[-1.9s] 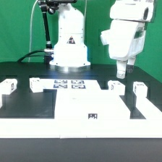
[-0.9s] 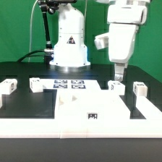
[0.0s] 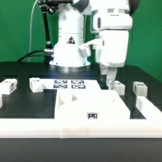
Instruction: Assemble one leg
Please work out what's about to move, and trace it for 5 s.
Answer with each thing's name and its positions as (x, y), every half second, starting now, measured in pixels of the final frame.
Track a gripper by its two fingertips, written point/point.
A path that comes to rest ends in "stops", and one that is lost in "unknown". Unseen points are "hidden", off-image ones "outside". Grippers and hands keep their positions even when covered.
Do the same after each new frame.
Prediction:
white square tabletop: (91, 105) (91, 105) (91, 105) (91, 105) (89, 104) (88, 104) (88, 105) (102, 107) (110, 109) stops
gripper: (108, 86)/(103, 83) (87, 92)/(86, 86) (88, 92)/(87, 87) (87, 99)/(86, 92) (87, 100)/(86, 95) (86, 98)/(86, 97) (87, 98)/(87, 97) (101, 100)/(101, 99) (106, 101)/(105, 101) (107, 105)/(104, 97) (109, 100)/(107, 93)

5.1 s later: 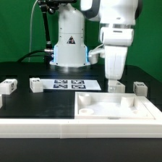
gripper: (111, 94)/(110, 88) (115, 83)/(116, 78) (118, 85)/(132, 81) (122, 87)/(142, 84) (129, 86)/(152, 85) (131, 86)/(154, 85) (129, 83)/(152, 83) (129, 83)/(151, 84) (130, 86)/(151, 88) (130, 89)/(151, 91) (127, 90)/(148, 93)

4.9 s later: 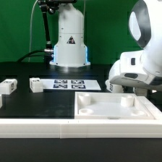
white table leg with tags: (140, 89) (139, 88) (139, 88) (142, 73) (144, 69) (147, 68) (149, 60) (149, 64) (150, 66) (146, 69) (140, 79)
gripper: (127, 90)/(148, 93) (132, 90)/(144, 92) (133, 91)/(142, 92) (136, 76)/(146, 77) (138, 72)/(148, 73) (142, 64)/(153, 64) (143, 57)/(154, 56) (144, 63)/(156, 62) (146, 57)/(158, 56) (143, 62)/(155, 62) (132, 71)/(145, 71)

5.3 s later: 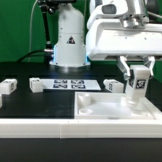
white table leg with tags: (137, 85) (141, 89) (145, 93) (144, 88) (143, 92) (141, 96) (140, 97) stops
gripper: (132, 75)/(144, 75) (138, 85)/(151, 85) (140, 86)/(153, 86) (139, 81)/(152, 81) (138, 86)/(151, 85) (136, 91)/(148, 91) (133, 92)/(149, 92) (127, 93)/(155, 92) (129, 83)/(157, 83) (125, 89)/(153, 87) (131, 87)/(158, 83)

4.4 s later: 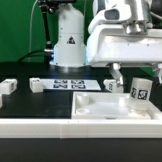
white square tabletop: (108, 108) (108, 108) (108, 108) (108, 108) (109, 108) (112, 108) stops
white table leg with tags: (140, 97) (140, 97) (140, 97) (140, 97) (140, 96) (143, 96) (145, 97) stops
gripper: (125, 87)/(153, 86) (130, 87)/(158, 84) (127, 87)/(155, 83) (133, 88)/(150, 86) (135, 87)/(148, 86) (137, 87)/(152, 87) (138, 86)/(150, 88) (134, 85)/(154, 89) (131, 84)/outside (133, 86)/outside (135, 87)/outside

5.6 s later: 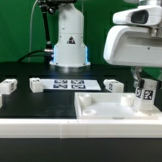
gripper: (142, 87)/(155, 88) (139, 87)/(153, 89) (139, 87)/(151, 90) (139, 87)/(150, 91) (135, 84)/(160, 91) (134, 87)/outside (132, 89)/outside (132, 90)/(160, 90) (140, 90)/(153, 90) (139, 90)/(153, 91) (139, 90)/(152, 92)

